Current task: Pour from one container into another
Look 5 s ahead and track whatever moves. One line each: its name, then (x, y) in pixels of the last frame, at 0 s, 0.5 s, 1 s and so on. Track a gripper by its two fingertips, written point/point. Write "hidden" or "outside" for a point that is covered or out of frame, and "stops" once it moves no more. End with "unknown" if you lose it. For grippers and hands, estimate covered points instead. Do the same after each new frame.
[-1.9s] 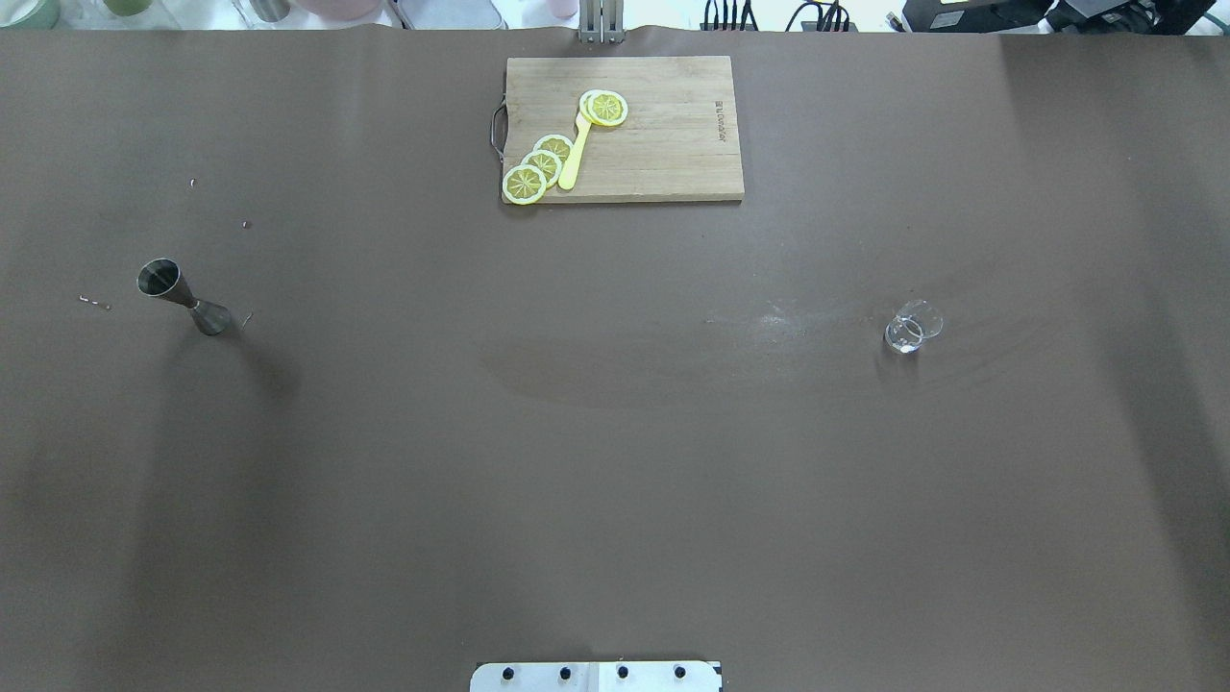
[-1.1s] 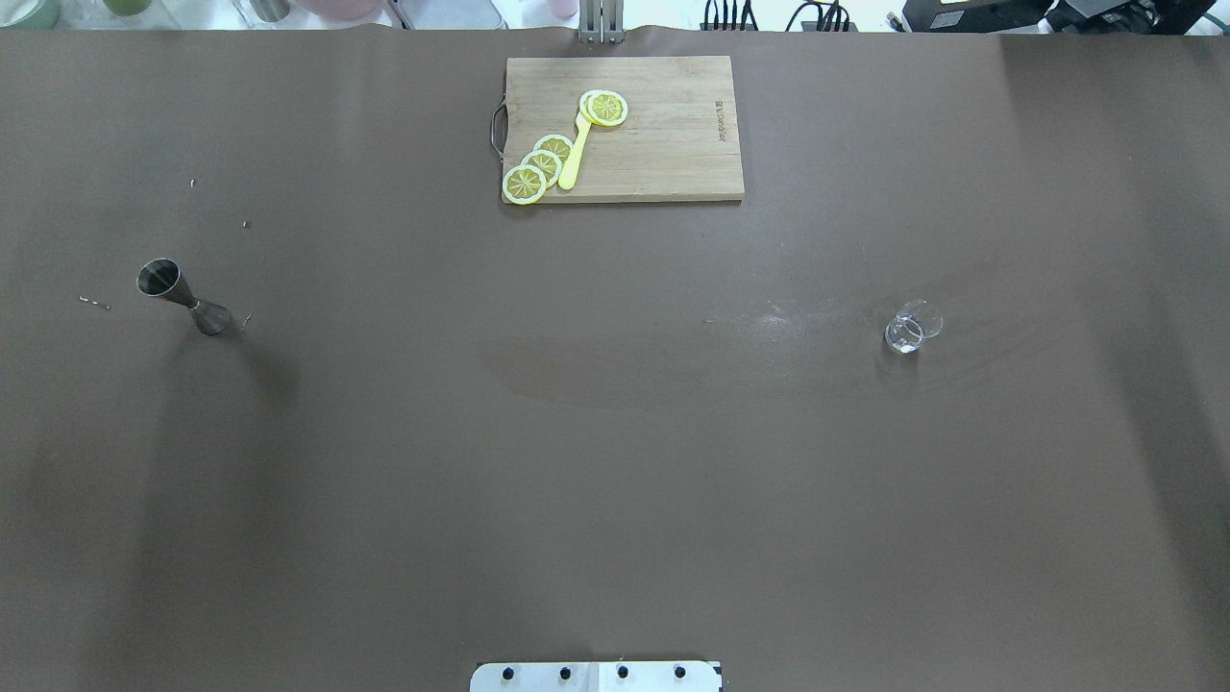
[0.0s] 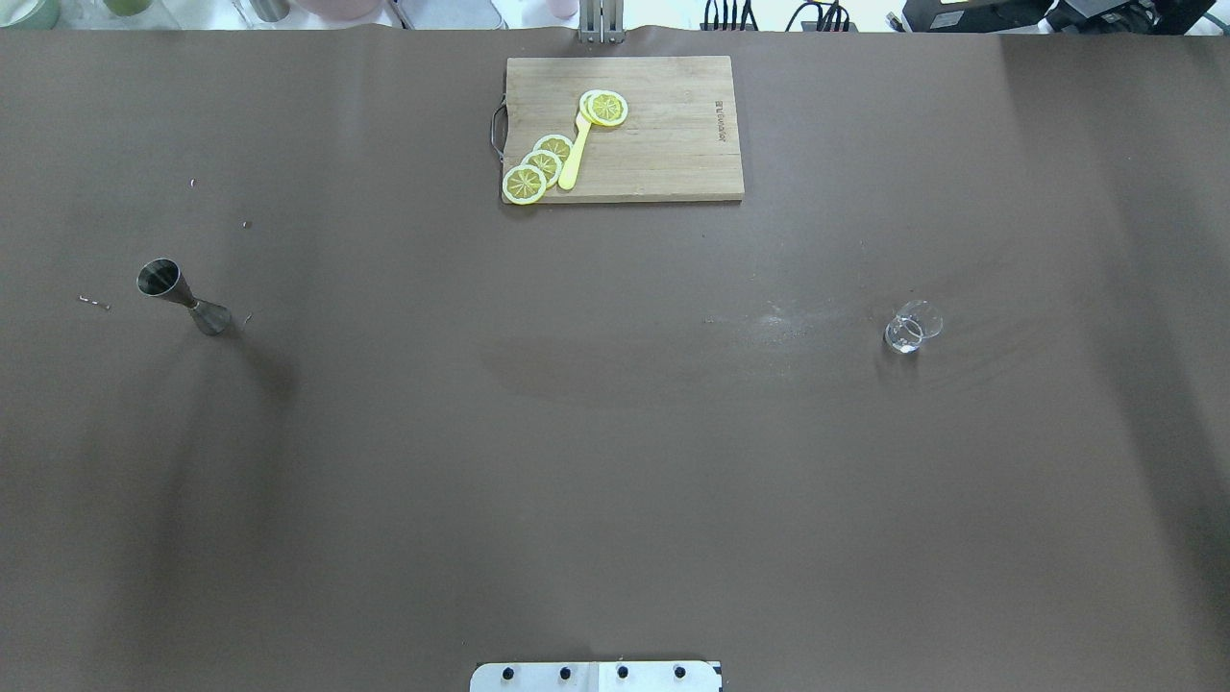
robot's left gripper: outside outside outside/(16, 236) outside/(66, 250) (89, 337)/(168, 308) (108, 391)/(185, 368) (113, 372)/(195, 356) (113, 355)/(194, 336) (117, 348)/(196, 329) (114, 333)/(190, 311) (129, 329)/(205, 309)
robot's right gripper: outside outside outside (1190, 318)/outside (1123, 325)/(1165, 279) (1078, 347)/(1106, 291) (1041, 361)/(1050, 298) (1029, 380)/(1018, 314) (1033, 365)/(1020, 300) stops

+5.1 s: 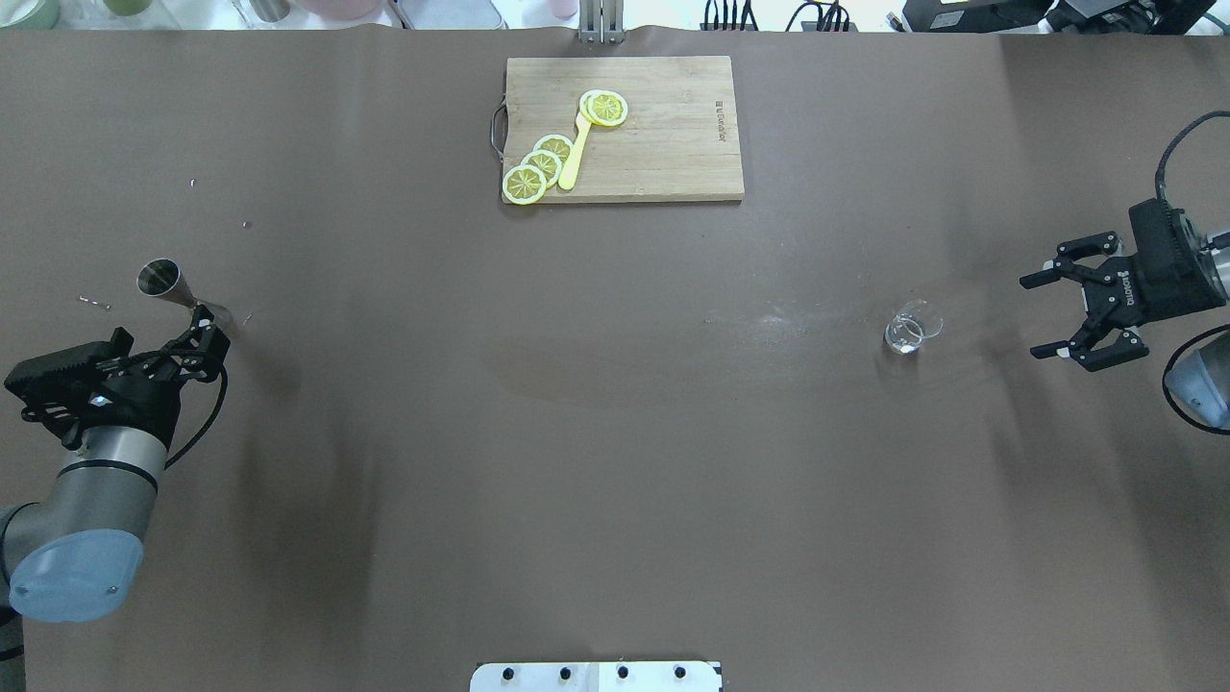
robot's left gripper: (130, 330)/(205, 310) (135, 333)/(208, 312) (139, 323)/(211, 302) (155, 319)/(225, 298) (145, 305)/(213, 285) (154, 298)/(220, 280) (166, 291)/(227, 275) (168, 290)/(222, 276) (166, 291)/(216, 278) (179, 287)/(202, 281) (180, 283)/(197, 279)
robot's right gripper: (1031, 352)/(1021, 287) (989, 335)/(984, 270) (952, 354)/(949, 290) (936, 363)/(932, 300) (926, 365)/(922, 305) (928, 366)/(923, 305) (930, 367)/(925, 305) (925, 363)/(920, 302) (918, 357)/(913, 296) (913, 352)/(910, 292) (908, 355)/(905, 298)

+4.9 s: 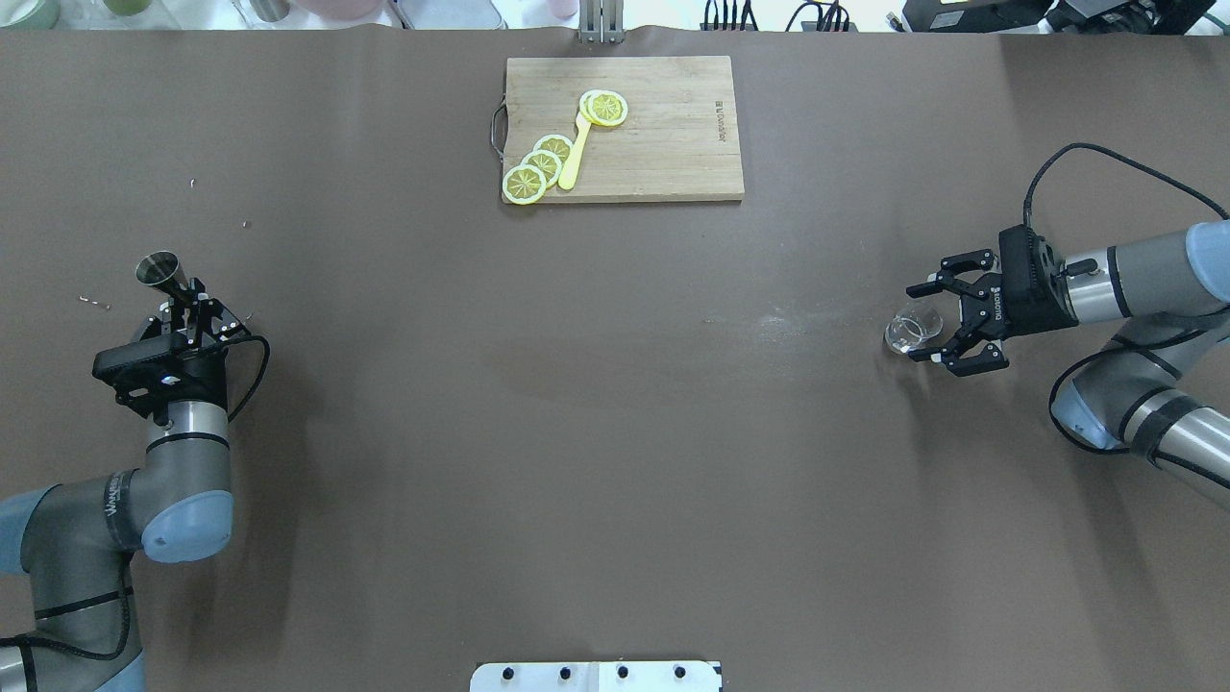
steel jigger: (181, 292) (169, 265) (203, 242) (305, 220) (461, 213) (553, 236) (588, 264) (595, 284) (604, 313) (617, 344) (630, 377)
small clear glass measuring cup: (913, 327) (913, 327) (913, 327) (913, 327) (913, 327) (913, 329) (912, 331) (910, 324) (897, 304) (875, 285) (849, 267)
robot's left gripper: (181, 286)/(199, 282) (168, 259)/(186, 255) (183, 235)/(201, 232) (294, 219)/(312, 221) (464, 206)/(481, 213) (554, 249)/(569, 259) (586, 261)/(599, 274) (598, 288)/(609, 301) (608, 306)/(618, 320) (630, 371)/(639, 387) (635, 370)/(644, 386)
robot's right gripper: (909, 354)/(907, 296) (905, 358)/(903, 301) (901, 355)/(900, 305) (900, 356)/(899, 307) (898, 357)/(897, 311) (896, 355)/(896, 317) (895, 352)/(895, 320) (891, 345)/(891, 313) (879, 325)/(879, 291) (859, 311)/(859, 276) (830, 294)/(832, 257)

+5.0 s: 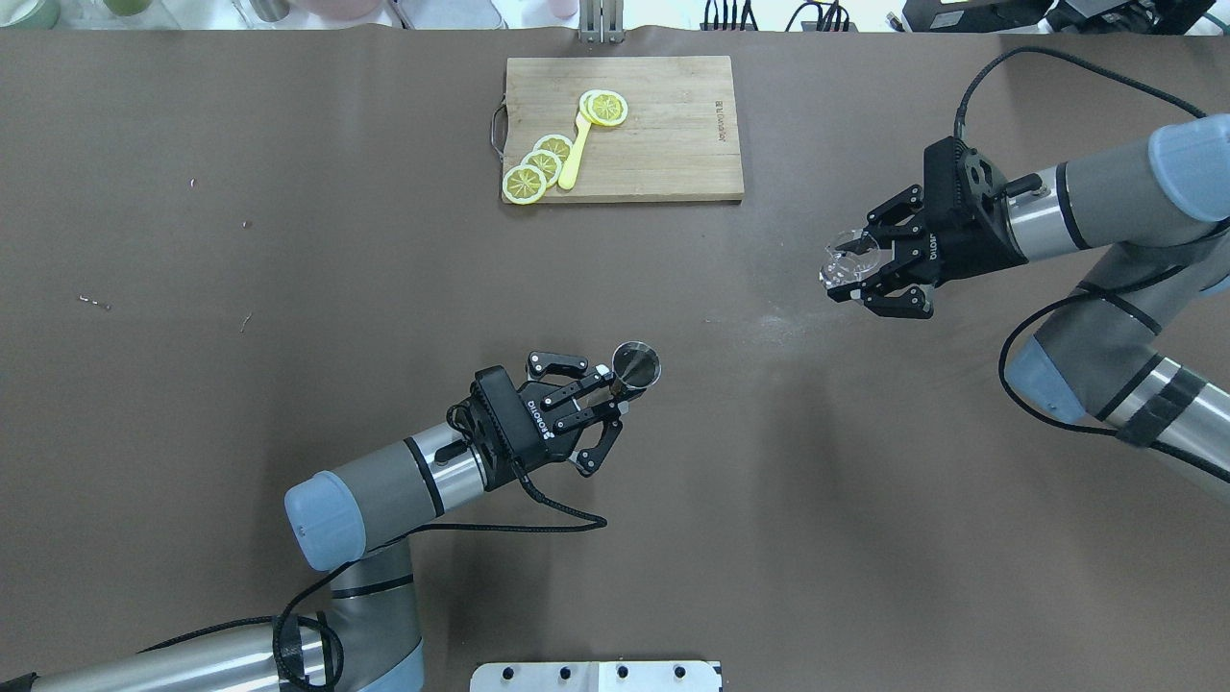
steel jigger: (630, 377) (625, 364) (621, 352) stops
small clear glass measuring cup: (849, 267) (820, 286) (790, 305) (762, 325) (740, 318) (724, 307) (714, 294) (711, 307) (706, 323) (708, 329) (714, 332)
robot's left gripper: (635, 370)/(644, 386) (627, 344)/(636, 360) stops
robot's right gripper: (830, 294)/(832, 257) (803, 294)/(806, 253) (779, 344)/(775, 298) (759, 363)/(747, 317) (745, 357)/(733, 311) (732, 345)/(722, 300) (725, 329)/(717, 284) (729, 343)/(722, 297) (727, 365)/(720, 319) (732, 367)/(725, 321) (738, 368)/(731, 322)

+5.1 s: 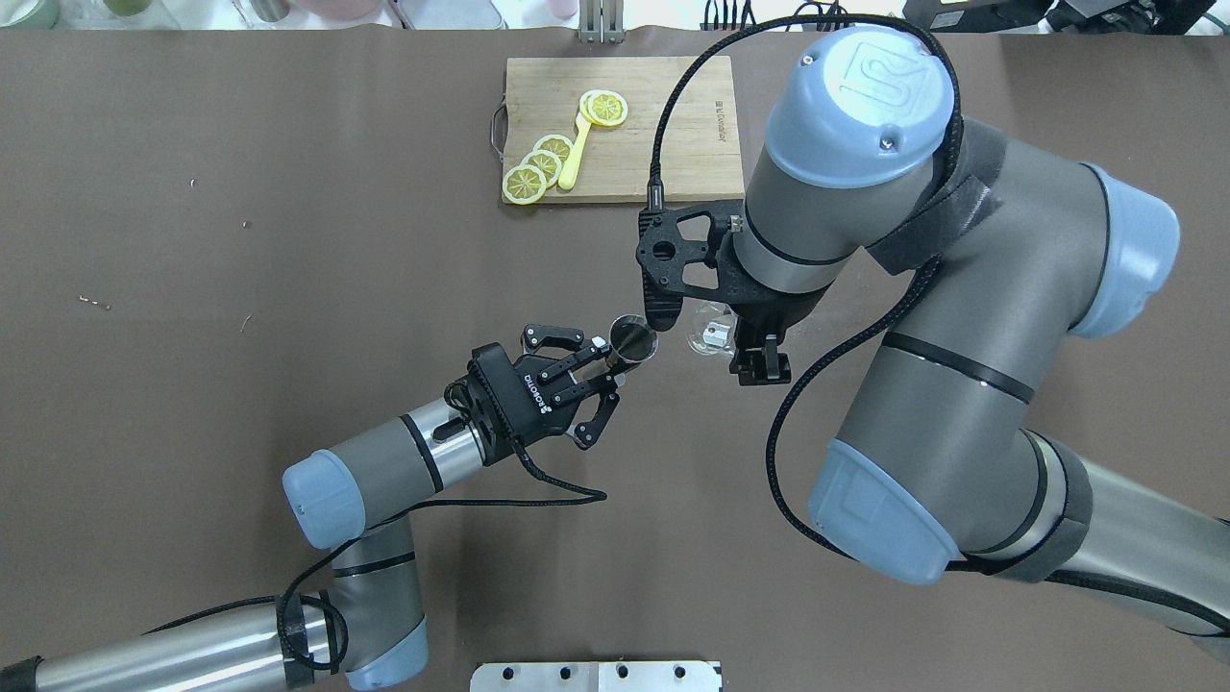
small clear glass measuring cup: (715, 333) (713, 337) (702, 340) (694, 341) (697, 342) (692, 340) (685, 336) (681, 334) (684, 334) (685, 336) (675, 348)
robot's right gripper: (739, 369)/(733, 323) (738, 372)/(730, 326) (728, 374)/(720, 329) (721, 376)/(714, 330) (728, 380)/(722, 335) (729, 381)/(723, 336) (720, 377)/(714, 331) (712, 368)/(705, 324) (722, 364)/(714, 321) (727, 366)/(718, 322) (722, 379)/(712, 335)

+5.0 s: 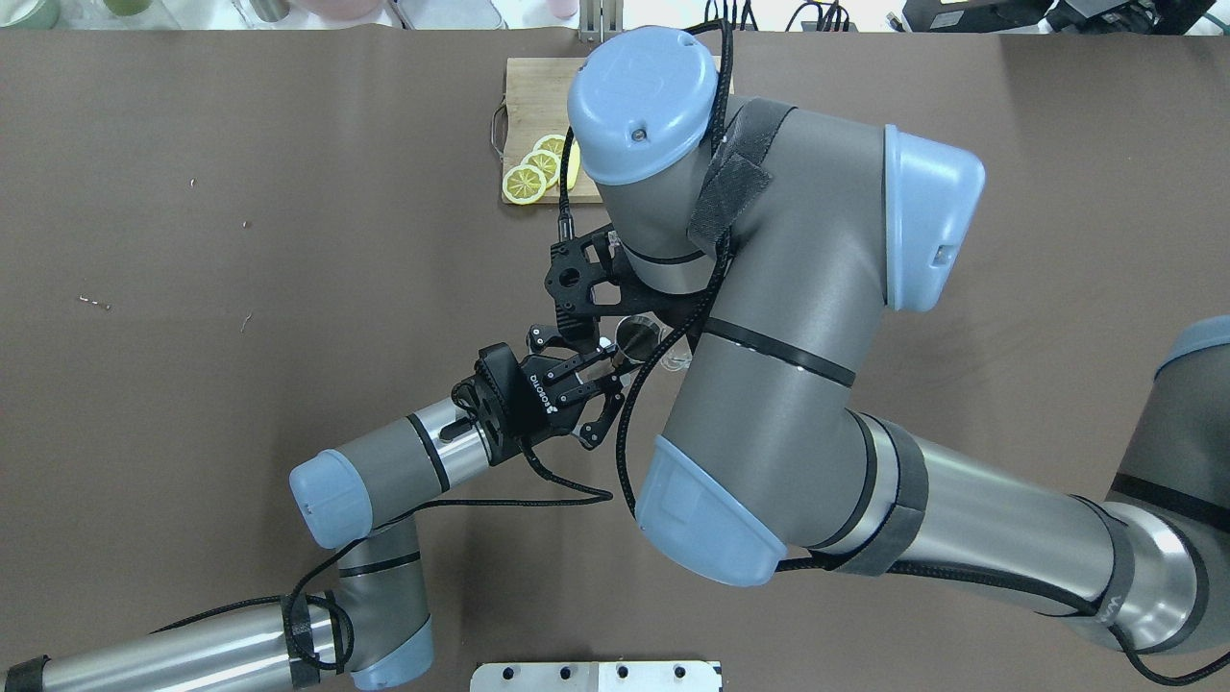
robot's right gripper: (722, 379)/(712, 335) (731, 384)/(720, 340) (730, 380)/(719, 337) (718, 376)/(708, 333) (712, 368)/(703, 326) (710, 361)/(701, 318) (703, 358)/(695, 315) (702, 355)/(694, 312) (706, 355)/(697, 312) stops

